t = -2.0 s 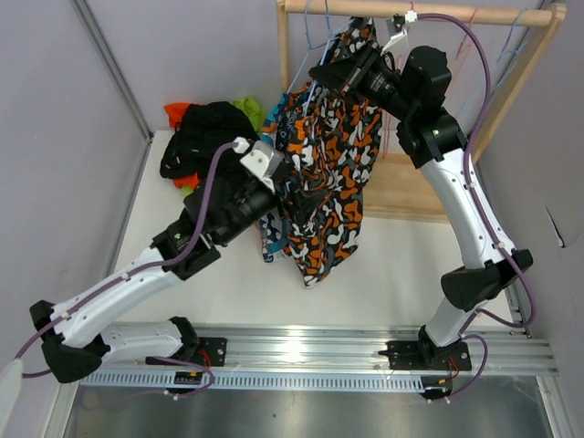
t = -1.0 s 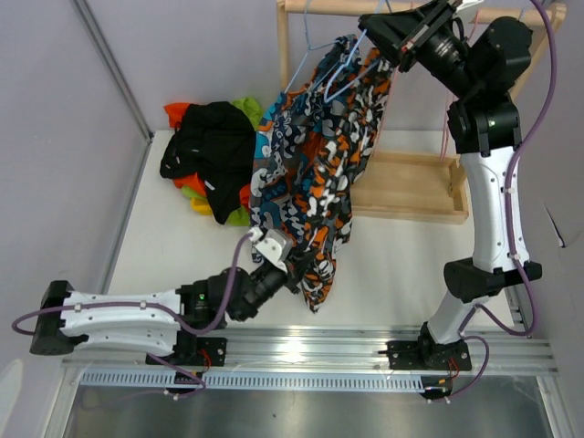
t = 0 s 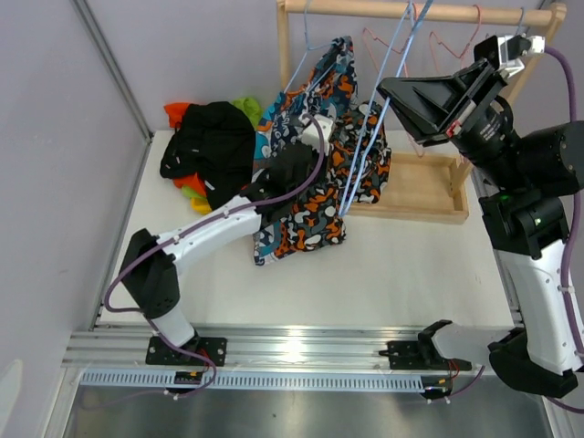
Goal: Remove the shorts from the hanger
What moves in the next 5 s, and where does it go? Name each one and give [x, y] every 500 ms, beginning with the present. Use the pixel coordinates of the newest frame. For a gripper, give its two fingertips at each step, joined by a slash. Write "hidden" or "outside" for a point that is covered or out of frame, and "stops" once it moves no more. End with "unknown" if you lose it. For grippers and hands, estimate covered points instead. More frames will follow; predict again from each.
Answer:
orange camouflage shorts: [333, 183] [276, 247] [199, 237] [194, 182] [210, 161] [219, 171] [222, 178] stops
blue wire hanger: [379, 105] [358, 87] [361, 81] [371, 83] [371, 83] [370, 79] [366, 80] [369, 78] [375, 80] stops
robot's left gripper: [330, 154]/[330, 154] [263, 195]/[263, 195] [178, 150]/[178, 150] [161, 65]/[161, 65] [188, 41]/[188, 41] [200, 87]/[232, 86] [167, 106]/[208, 105] [183, 135]/[220, 134] [175, 148]/[213, 148] [180, 156]/[217, 155] [184, 159]/[220, 159]
robot's right gripper: [376, 76]/[376, 77] [331, 86]/[330, 87] [360, 65]/[360, 66] [357, 82]/[356, 83] [370, 92]/[366, 120] [350, 98]/[352, 120] [323, 70]/[329, 92] [303, 51]/[309, 70] [283, 71]/[301, 86] [278, 73]/[297, 87] [286, 65]/[307, 79]

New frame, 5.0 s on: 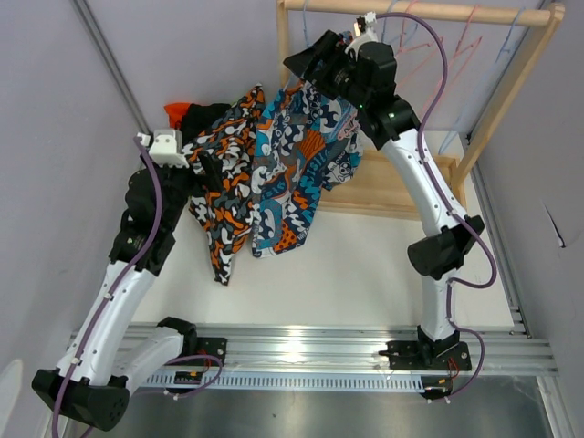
blue patterned shorts: [301, 151] [301, 151] [305, 150] [308, 140] [297, 160] [306, 164] [306, 171] [281, 166] [230, 126] [237, 141] [237, 140]
blue wire hanger: [374, 80] [371, 80] [374, 80] [374, 82] [383, 82] [380, 82] [382, 82] [382, 82] [381, 82] [379, 83] [340, 79]
blue wire hanger: [308, 73] [307, 73] [306, 69] [312, 55] [309, 73] [324, 78] [318, 106] [329, 131] [328, 124] [347, 104] [328, 91]
robot's left gripper: [184, 160]/[220, 160] [185, 161]/[221, 161] [203, 161]/[238, 166] [230, 161]/[263, 173] [277, 172]/[279, 174] [270, 231]/[270, 231] [288, 221]/[288, 221] [272, 112]/[272, 112] [171, 7]/[171, 7] [195, 68]/[228, 67] [186, 103]/[225, 102]
robot's right gripper: [286, 63]/[306, 76] [277, 70]/[288, 77] [281, 73]/[281, 73] [286, 55]/[286, 55] [280, 81]/[280, 81] [306, 58]/[306, 58] [311, 60]/[311, 60] [318, 143]/[318, 143] [302, 114]/[302, 114] [329, 95]/[329, 95] [311, 87]/[311, 87]

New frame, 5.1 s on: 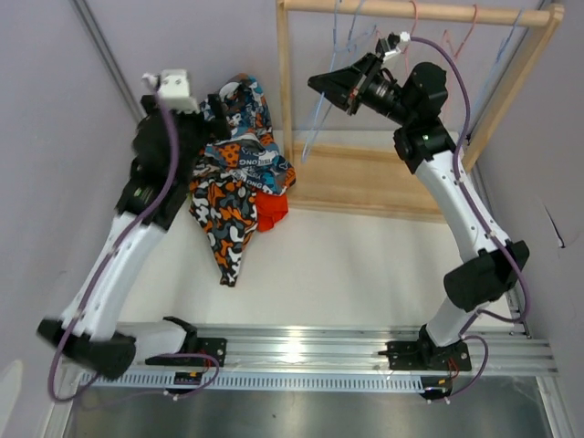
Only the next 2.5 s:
blue wire hanger: [334, 78] [332, 69] [356, 79] [358, 81] [346, 81] [343, 80]
blue wire hanger: [325, 89] [332, 71] [342, 79] [349, 83] stops
robot's left gripper: [181, 106]/[222, 105] [174, 156]/[214, 155] [176, 161]/[215, 160] [165, 168]/[205, 167] [154, 174]/[195, 175] [127, 185]/[171, 186]
robot's right gripper: [310, 81]/[310, 81] [328, 49]/[328, 49] [337, 76]/[336, 77] [351, 80]/[353, 102] [405, 152]/[431, 159] [468, 210]/[507, 203]

